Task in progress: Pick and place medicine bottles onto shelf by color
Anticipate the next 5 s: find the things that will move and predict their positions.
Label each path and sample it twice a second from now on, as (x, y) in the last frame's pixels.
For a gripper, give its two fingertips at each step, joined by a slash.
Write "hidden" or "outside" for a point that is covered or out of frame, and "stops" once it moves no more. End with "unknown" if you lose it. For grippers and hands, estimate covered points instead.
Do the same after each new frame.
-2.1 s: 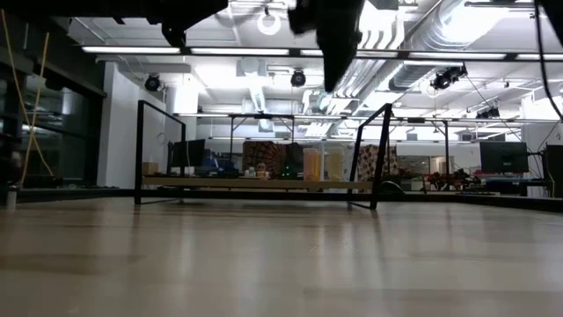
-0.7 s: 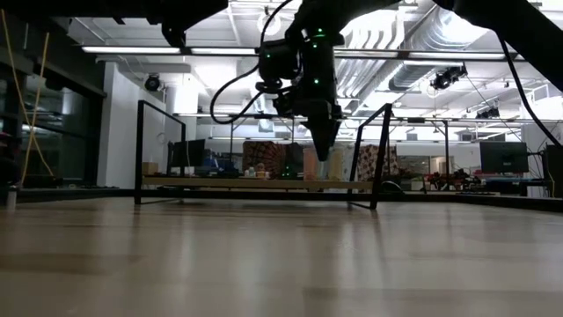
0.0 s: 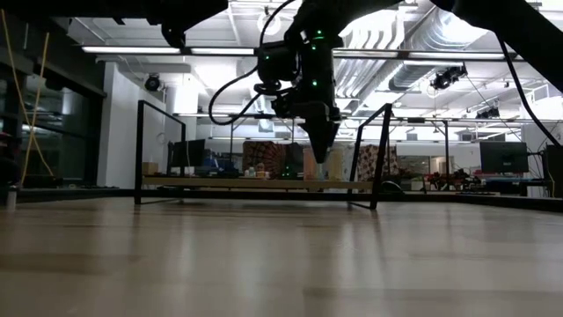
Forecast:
robot's right gripper: (321, 163)/(325, 162) (320, 163)/(324, 162) (327, 162)/(329, 161) (311, 139)/(314, 139) (328, 86)/(330, 93) (474, 39)/(472, 58) outside outside outside outside outside

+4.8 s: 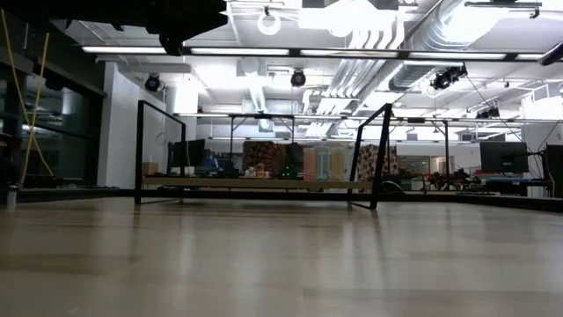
small translucent pink bottle: hidden hidden hidden (401, 73) (344, 102) (352, 151) (348, 162) (344, 164) (339, 166) stops
robot's right gripper: outside outside outside (391, 37)/(390, 56) (347, 96)/(351, 100) (354, 150)/(359, 151) (348, 158)/(354, 158) (340, 158)/(346, 160) (341, 159)/(347, 160) (339, 159)/(348, 159) (346, 158)/(354, 158)

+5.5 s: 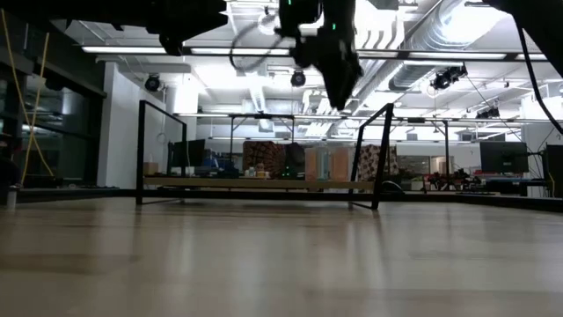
robot's right gripper: (337, 110)/(343, 113) (386, 43)/(383, 58) (462, 31)/(460, 54) outside outside outside outside outside outside outside (438, 1)/(436, 28)

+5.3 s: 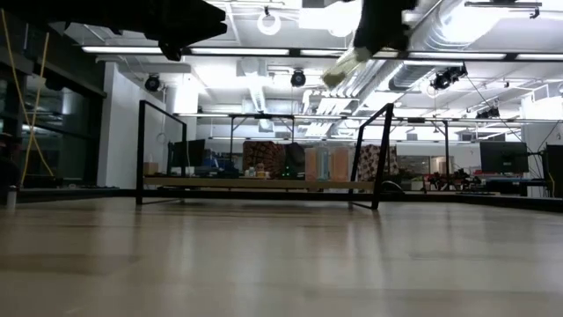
small translucent pale yellow bottle: (346, 66) (300, 110) (298, 145) (309, 154) (311, 155) (314, 156) (319, 156) (323, 157) (323, 158) stops
robot's right gripper: (359, 47)/(362, 58) (298, 94)/(304, 98) (303, 139)/(308, 139) (311, 144)/(316, 145) (311, 144)/(316, 145) (313, 145)/(319, 146) (319, 145)/(325, 145) (327, 144)/(333, 145) (325, 151)/(331, 151) (325, 151)/(331, 151) (321, 150)/(330, 152)

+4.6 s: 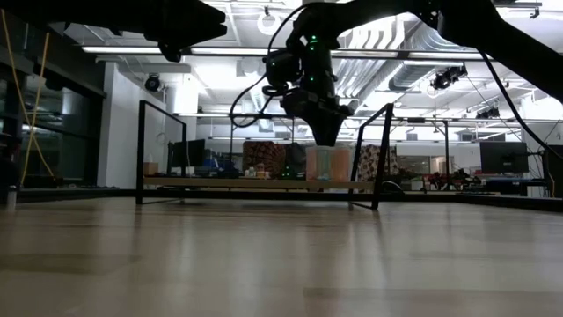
robot's left gripper: (229, 4)/outside (229, 4)/outside (229, 4)/outside (228, 6)/outside (229, 0)/outside outside outside outside (228, 5)/outside (102, 14)/outside outside
robot's right gripper: (324, 151)/(330, 151) (320, 150)/(330, 152) (315, 138)/(325, 140) (323, 93)/(326, 103) (356, 45)/(349, 65) (345, 3)/(337, 23) (342, 5)/(336, 25) (339, 10)/(335, 29) stops

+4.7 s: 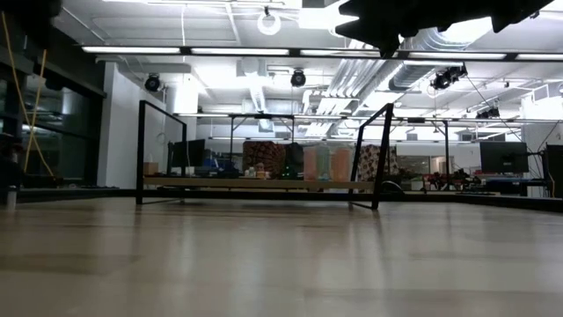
large white medicine bottle: hidden hidden hidden hidden hidden hidden (7, 119) (133, 91) (226, 83) (224, 121) (218, 129)
robot's left gripper: (50, 10)/outside outside outside outside outside outside (2, 20)/outside (150, 9)/outside (228, 37)/(240, 22) (222, 79)/(232, 76) (217, 97)/(226, 94)

